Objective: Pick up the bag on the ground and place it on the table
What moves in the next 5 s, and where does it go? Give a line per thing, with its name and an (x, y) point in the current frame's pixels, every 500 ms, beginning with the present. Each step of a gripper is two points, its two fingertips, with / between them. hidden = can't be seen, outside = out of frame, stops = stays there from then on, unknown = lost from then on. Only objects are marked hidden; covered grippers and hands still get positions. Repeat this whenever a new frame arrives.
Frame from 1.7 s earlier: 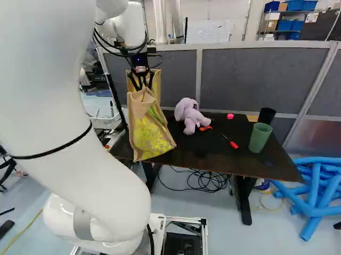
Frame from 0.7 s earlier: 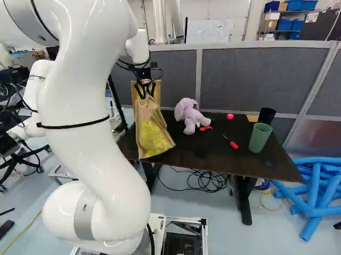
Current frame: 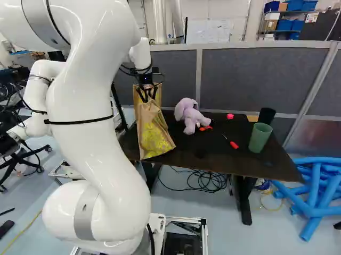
tan and yellow tote bag: (152, 124) (152, 125) (152, 126) (152, 126) (152, 126) (152, 126) (153, 126) (153, 124) (154, 121) (156, 116) (158, 111)
black gripper with orange fingertips: (147, 108)/(149, 107) (141, 109)/(156, 106) (136, 109)/(161, 106) (135, 106)/(161, 103) (132, 103)/(160, 99) (130, 99)/(158, 96) stops

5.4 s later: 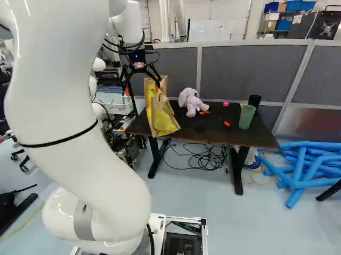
black gripper with orange fingertips: (129, 98)/(157, 94) (129, 98)/(157, 94) (129, 98)/(157, 94) (130, 99)/(158, 95) (132, 101)/(159, 97) (134, 103)/(161, 98) (137, 107)/(162, 102) (141, 111)/(162, 105) (143, 115)/(163, 109) (143, 123)/(162, 116) (141, 130)/(161, 123)

